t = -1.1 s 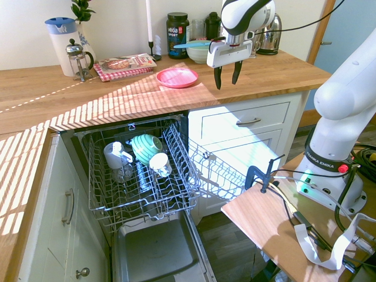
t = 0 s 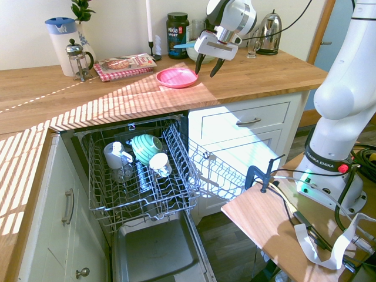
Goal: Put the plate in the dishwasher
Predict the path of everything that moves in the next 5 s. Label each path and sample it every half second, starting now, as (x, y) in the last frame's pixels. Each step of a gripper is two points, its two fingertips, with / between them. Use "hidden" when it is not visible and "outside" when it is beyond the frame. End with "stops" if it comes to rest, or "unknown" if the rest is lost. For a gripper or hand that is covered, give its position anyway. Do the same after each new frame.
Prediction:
pink plate: (177, 78) (177, 78) (177, 78) (177, 78) (175, 79) (168, 76) (122, 69) (124, 105) (126, 141) (130, 159) (131, 166)
robot gripper: (196, 74)/(211, 77) (193, 74)/(206, 78) (190, 74)/(201, 79) (192, 76)/(199, 79) (192, 78)/(194, 78) (184, 69)/(185, 69) (135, 49)/(137, 48) (127, 89)/(129, 88) (118, 129)/(120, 128) (117, 149)/(119, 148) (124, 155)/(126, 153)

